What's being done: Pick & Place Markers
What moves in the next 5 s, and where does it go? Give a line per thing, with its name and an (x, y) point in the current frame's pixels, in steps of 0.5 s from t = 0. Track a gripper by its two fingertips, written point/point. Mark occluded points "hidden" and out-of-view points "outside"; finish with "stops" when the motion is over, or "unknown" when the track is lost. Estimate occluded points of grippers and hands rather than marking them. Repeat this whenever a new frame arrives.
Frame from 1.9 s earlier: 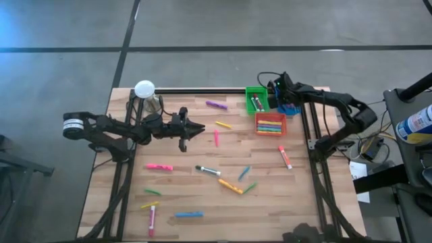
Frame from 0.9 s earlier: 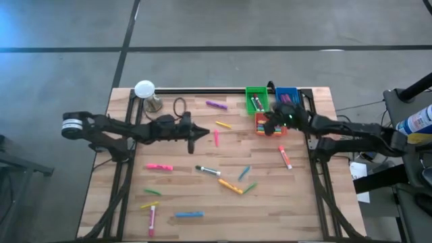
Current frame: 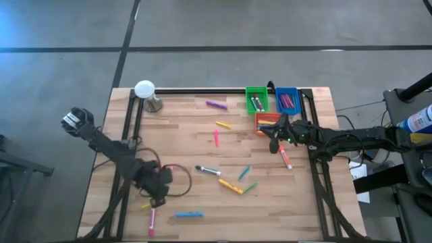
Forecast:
green crayon: hidden (153, 192) hidden hidden hidden (192, 171) (192, 175) hidden hidden hidden (229, 136)
white marker with dark green cap: (208, 170) (208, 170) (208, 170) (208, 170) (208, 169) (210, 167) (214, 161) (217, 155) (220, 151) (222, 148) (223, 145)
robot's left gripper: (164, 189)/(164, 189) (147, 189)/(148, 195) (145, 189)/(146, 194) (147, 189)/(147, 192) (162, 187)/(162, 188) (182, 173)/(182, 173) (189, 168)/(189, 172) (187, 170)/(186, 173) (207, 163)/(207, 164) (226, 139)/(227, 140) (228, 138)/(228, 139)
robot's right gripper: (260, 129)/(260, 128) (259, 129)/(259, 128) (259, 129)/(259, 128) (259, 129)/(259, 128) (259, 129)/(259, 128) (259, 130)/(259, 129) (259, 130)/(259, 129) (259, 130)/(259, 129) (258, 132)/(258, 131) (243, 135)/(244, 131) (228, 137)/(228, 130)

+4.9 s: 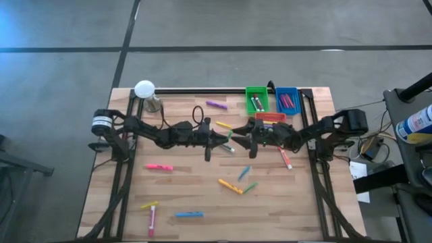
green crayon: (229, 136) hidden hidden hidden hidden hidden hidden hidden (286, 102) stops
white marker with dark green cap: (223, 145) (222, 146) (221, 148) (221, 148) (221, 148) (221, 148) (221, 148) (221, 148) (222, 146) (225, 139) (228, 133)
robot's left gripper: (228, 138)/(228, 139) (228, 138)/(228, 139) (227, 134)/(228, 137) (225, 132)/(226, 135) (225, 134)/(226, 137) (225, 134)/(225, 137) (213, 127)/(213, 127) (203, 123)/(203, 123) (202, 124)/(202, 124) (202, 124)/(202, 124) (200, 121)/(200, 121)
robot's right gripper: (231, 137)/(231, 131) (227, 132)/(227, 130) (235, 121)/(236, 120) (281, 93)/(282, 93) (282, 93)/(284, 93) (278, 96)/(282, 95) (260, 116)/(261, 115) (240, 136)/(242, 132) (221, 149)/(225, 143) (222, 152)/(224, 149) (226, 134)/(228, 131)

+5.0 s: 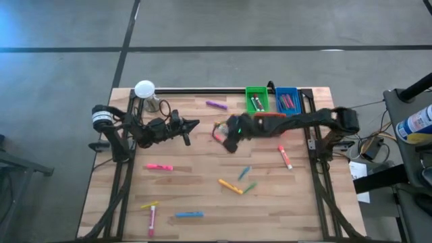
white marker with dark green cap: (228, 133) (249, 112) (257, 103) (257, 103) hidden hidden (257, 103) stops
robot's left gripper: (200, 121)/(200, 121) (198, 119)/(198, 119) (202, 123)/(202, 123) (206, 126)/(206, 126) (210, 128)/(210, 128) (204, 130)/(204, 130) stops
robot's right gripper: (226, 134)/(228, 131) (251, 96)/(253, 95) (254, 100)/(257, 99) (254, 99)/(259, 96) (237, 108)/(238, 107) (223, 105)/(226, 102) (221, 108)/(223, 102) (223, 108)/(225, 105) (229, 110)/(230, 106) (225, 107)/(227, 102) (225, 108)/(226, 106)

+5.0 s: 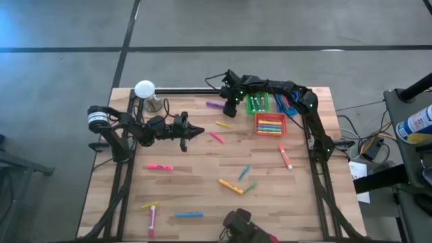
purple highlighter: (217, 105) (221, 107) (229, 116) (230, 116) (229, 120) (228, 126) (228, 131) (231, 128) (247, 121) (267, 119) (268, 122)
yellow crayon: (223, 125) (223, 125) (223, 125) (223, 125) (223, 128) (223, 131) (222, 134) stops
robot's right gripper: (225, 108)/(226, 106) (229, 109)/(230, 108) (244, 110)/(244, 108) (230, 118)/(232, 113) (230, 113)/(231, 108) (229, 116)/(230, 111) (231, 133)/(231, 126) (233, 130)/(233, 128) (256, 124)/(256, 121) (272, 123)/(272, 120) (260, 123)/(262, 118)

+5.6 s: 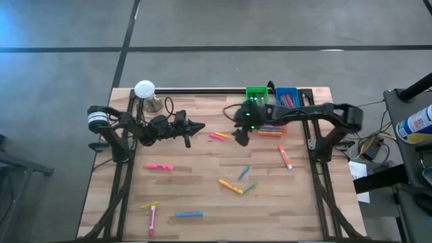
pink crayon: (217, 137) (217, 137) (217, 137) (217, 138) (227, 130) (258, 110) (286, 99) (288, 102) stops
robot's left gripper: (205, 125)/(205, 125) (205, 125)/(205, 125) (200, 123)/(200, 123) (195, 122)/(195, 122) (195, 122)/(195, 122) (198, 122)/(198, 122) (203, 122)/(203, 122) (204, 120)/(204, 120) (199, 118)/(199, 118) (195, 115)/(195, 115) (196, 113)/(196, 113)
robot's right gripper: (232, 134)/(234, 128) (219, 140)/(221, 134) (219, 140)/(220, 136) (219, 141)/(220, 137) (219, 139)/(219, 138) (259, 111)/(260, 110) (284, 100)/(285, 100) (284, 101)/(286, 100) (283, 101)/(286, 100) (284, 100)/(286, 99) (284, 97)/(287, 96)

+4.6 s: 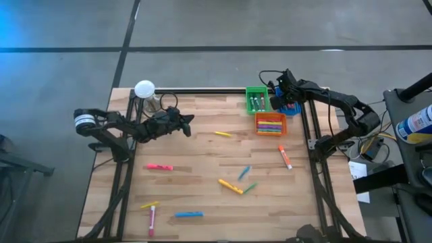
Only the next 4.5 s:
robot's left gripper: (194, 116)/(194, 116) (198, 114)/(198, 114) (204, 114)/(204, 114) (214, 115)/(214, 115) (223, 121)/(223, 121) (222, 128)/(222, 129) (220, 129)/(220, 131) (218, 132)/(218, 134) (213, 135)/(213, 135) (211, 137)/(211, 138)
robot's right gripper: (284, 99)/(286, 98) (284, 97)/(287, 96) (283, 92)/(285, 91) (271, 94)/(273, 93) (268, 103)/(269, 101) (268, 102)/(270, 101) (266, 105)/(267, 104) stops

